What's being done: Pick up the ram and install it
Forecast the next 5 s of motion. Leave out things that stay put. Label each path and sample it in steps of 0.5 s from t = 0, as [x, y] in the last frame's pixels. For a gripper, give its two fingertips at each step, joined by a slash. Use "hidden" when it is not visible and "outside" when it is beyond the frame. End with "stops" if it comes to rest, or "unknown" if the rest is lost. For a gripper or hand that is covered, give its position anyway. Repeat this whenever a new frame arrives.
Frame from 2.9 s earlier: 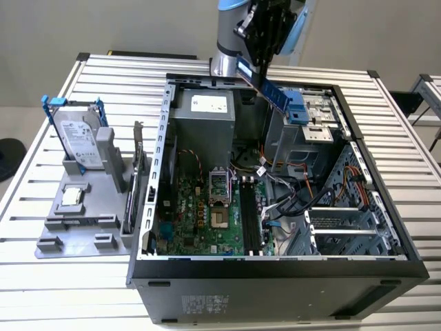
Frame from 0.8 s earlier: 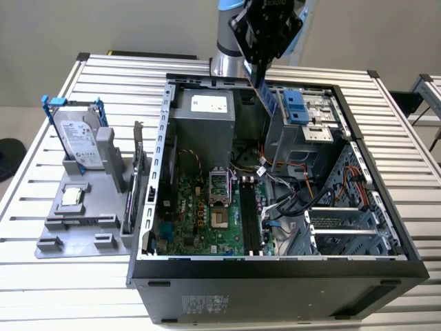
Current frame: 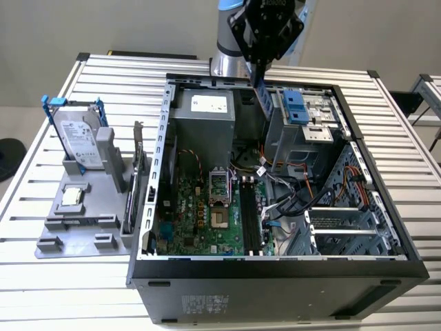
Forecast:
blue RAM stick: [260, 90] [260, 90] [260, 91] [260, 91] [260, 92] [263, 93] [265, 94] [266, 95] [268, 97] [269, 98] [270, 100]
black two-finger gripper: [256, 83]/[260, 83] [256, 84]/[260, 83] [256, 84]/[260, 83] [257, 84]/[260, 84] [257, 85]/[260, 84] [259, 86]/[263, 85] [261, 88]/[265, 87] [263, 89]/[267, 88] [265, 90]/[269, 90] [266, 92]/[270, 91] [267, 94]/[271, 93]

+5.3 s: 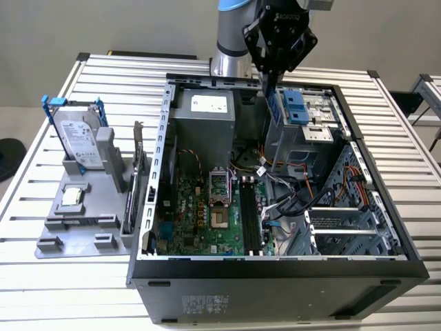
blue RAM stick: [271, 101] [271, 103] [271, 105] [271, 107] [271, 109] [271, 110] [271, 111] [271, 112] [271, 113] stops
black two-finger gripper: [268, 94]/[271, 94] [269, 96]/[272, 96] [269, 99]/[272, 98] [269, 101]/[272, 100] [269, 103]/[272, 102] [269, 104]/[272, 103] [269, 105]/[272, 104] [269, 105]/[272, 105] stops

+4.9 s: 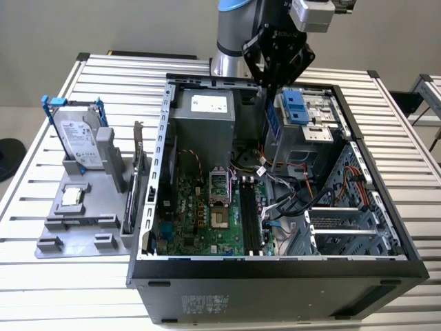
blue RAM stick: [271, 115] [271, 116] [271, 118] [270, 119] [270, 121] [270, 122] [269, 123] [269, 125] [269, 128] [269, 130] [269, 132]
black two-finger gripper: [268, 108]/[271, 108] [268, 110]/[271, 109] [268, 111]/[271, 110] [267, 112]/[271, 112] [267, 114]/[271, 113] [267, 116]/[270, 115] [267, 117]/[270, 117] [267, 119]/[270, 118] [266, 122]/[270, 121] [266, 123]/[269, 123] [266, 125]/[269, 125]

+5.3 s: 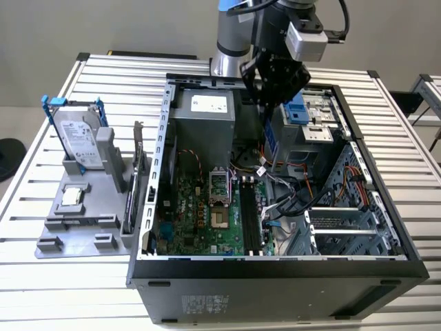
blue RAM stick: [268, 133] [268, 135] [268, 137] [267, 140] [268, 142] [268, 145] [268, 147] [268, 150] [268, 152] stops
black two-finger gripper: [265, 127]/[269, 126] [265, 129]/[269, 128] [265, 131]/[268, 131] [265, 134]/[268, 133] [265, 136]/[268, 135] [265, 139]/[269, 138] [265, 141]/[269, 141] [265, 144]/[269, 143] [265, 146]/[269, 145] [265, 147]/[269, 147] [265, 150]/[269, 149]

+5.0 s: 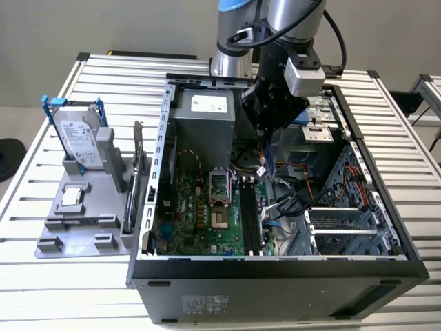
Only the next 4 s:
blue RAM stick: [268, 156] [268, 158] [267, 160] [267, 160] [267, 160] [267, 161] [267, 163] [266, 165] [265, 167]
black two-finger gripper: [265, 150]/[269, 149] [265, 152]/[268, 151] [265, 153]/[268, 153] [265, 154]/[268, 153] [265, 154]/[268, 153] [265, 155]/[268, 154] [264, 157]/[267, 156] [263, 159]/[266, 158] [263, 160]/[266, 160]

